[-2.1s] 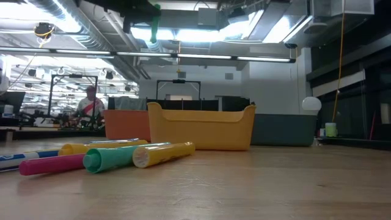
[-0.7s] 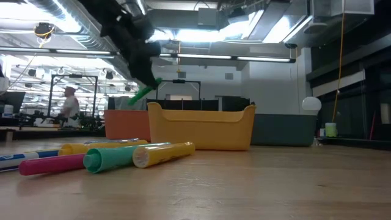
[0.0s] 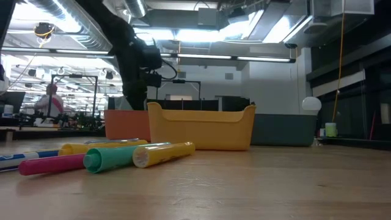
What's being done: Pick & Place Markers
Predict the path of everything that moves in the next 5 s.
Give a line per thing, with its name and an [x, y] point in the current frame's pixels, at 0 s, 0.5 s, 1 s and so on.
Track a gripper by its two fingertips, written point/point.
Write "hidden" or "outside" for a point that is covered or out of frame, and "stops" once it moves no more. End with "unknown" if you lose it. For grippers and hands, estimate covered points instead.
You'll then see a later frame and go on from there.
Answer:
robot's left gripper: [143, 119]/[143, 119] [142, 124]/[142, 124] [142, 124]/[141, 124] [140, 124]/[140, 125] [140, 116]/[140, 116] [147, 85]/[147, 85] [156, 50]/[156, 50] [163, 20]/[163, 20] outside outside outside

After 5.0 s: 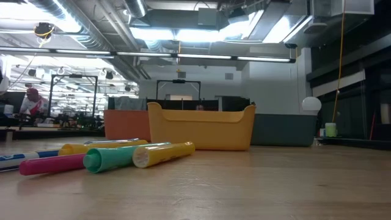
robot's left gripper: outside outside outside [104, 32]/[104, 31] [94, 57]/[95, 56] [102, 61]/[103, 60] [101, 61]/[104, 60] [101, 61]/[104, 60] [99, 62]/[107, 57] [77, 78]/[102, 67] [70, 104]/[95, 95]

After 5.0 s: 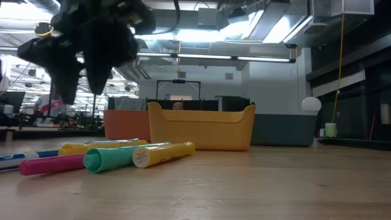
slim yellow highlighter: hidden hidden hidden hidden hidden hidden [65, 149] [64, 146] [70, 113] [67, 127] [61, 150]
pink highlighter: [66, 163] [66, 163] [66, 163] [66, 163] [68, 163] [71, 164] [73, 164] stops
thick yellow marker with black lettering: [103, 148] [103, 148] [103, 148] [103, 148] [105, 148] [107, 149] [109, 149] stops
robot's left gripper: [70, 104]/[95, 95] [58, 126]/[82, 121] [55, 135]/[79, 133] [50, 143]/[75, 143] [51, 148]/[76, 149] [53, 155]/[78, 156] [59, 155]/[65, 155] [60, 154]/[64, 154] [65, 112]/[69, 112] [85, 67]/[87, 66] [109, 44]/[109, 44]

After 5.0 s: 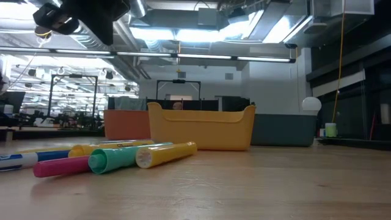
slim yellow highlighter: [61, 150] [61, 150] [61, 150] [61, 150] [61, 150] [61, 150] [61, 150] [61, 150] [61, 150] [59, 150] [62, 134]
robot's left gripper: [109, 44]/[109, 44] [109, 44]/[110, 44] [91, 51]/[108, 43] [77, 78]/[110, 70] [76, 100]/[103, 98] [71, 120]/[96, 122] [70, 135]/[96, 138] [62, 145]/[87, 149] [72, 152]/[98, 154] [78, 153]/[94, 154] [82, 154]/[84, 154]

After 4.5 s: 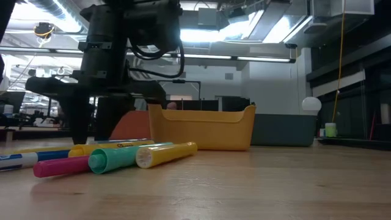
slim yellow highlighter: [59, 150] [62, 134] [65, 117] [76, 98] [119, 69] [156, 56] [173, 50] [186, 43] [189, 38] [194, 16] [201, 31]
robot's left gripper: [78, 153]/[94, 154] [82, 154]/[84, 154] [79, 141]/[81, 142] [99, 100]/[101, 100] [136, 70]/[137, 69] [169, 54]/[170, 53] [187, 44]/[188, 43] [195, 38]/[195, 37] [196, 32]/[197, 31] [199, 11]/[199, 10] [208, 24]/[208, 23]

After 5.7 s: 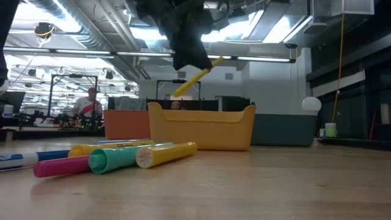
slim yellow highlighter: [198, 77] [195, 102] [195, 106] [195, 108] [196, 115] [198, 123] hidden hidden hidden hidden hidden
robot's left gripper: [209, 69]/[209, 68] [205, 96]/[205, 96] [200, 108]/[200, 108] [207, 92]/[207, 91] [207, 109]/[207, 108] [205, 122]/[205, 122] [206, 122]/[206, 121] [209, 121]/[209, 120] [206, 122]/[206, 120] [202, 106]/[202, 106] [203, 65]/[203, 65]

